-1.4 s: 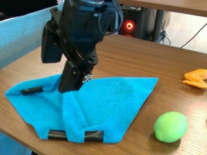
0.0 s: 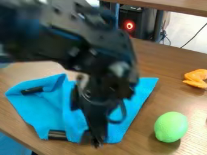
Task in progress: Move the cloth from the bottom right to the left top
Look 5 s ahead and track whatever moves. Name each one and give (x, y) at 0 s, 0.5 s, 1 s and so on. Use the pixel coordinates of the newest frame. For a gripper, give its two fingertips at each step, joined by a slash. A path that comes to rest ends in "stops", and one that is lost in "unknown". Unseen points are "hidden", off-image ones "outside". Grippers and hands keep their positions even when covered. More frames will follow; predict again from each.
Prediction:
blue cloth with black tape strips: (82, 105) (82, 106) (81, 107) (81, 108) (80, 107) (80, 107) (80, 107) (80, 107) (77, 102) (74, 98) (74, 94)
black robot gripper: (75, 109)/(85, 143) (77, 119)/(85, 143) (80, 129)/(85, 143) (79, 131)/(82, 138) (65, 104)/(69, 108) (66, 103)/(73, 121) (72, 111)/(79, 146) (73, 115)/(79, 144) (71, 105)/(76, 122) (69, 95)/(72, 100) (67, 84)/(70, 86)

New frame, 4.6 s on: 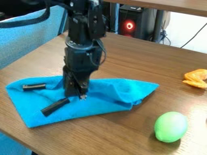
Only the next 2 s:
blue cloth with black tape strips: (74, 97) (74, 91) (77, 76) (75, 72) (67, 66)
black robot gripper: (69, 94)/(71, 96) (65, 77)/(68, 80) (56, 46)/(58, 49) (57, 38)/(59, 40) (46, 28)/(48, 30)

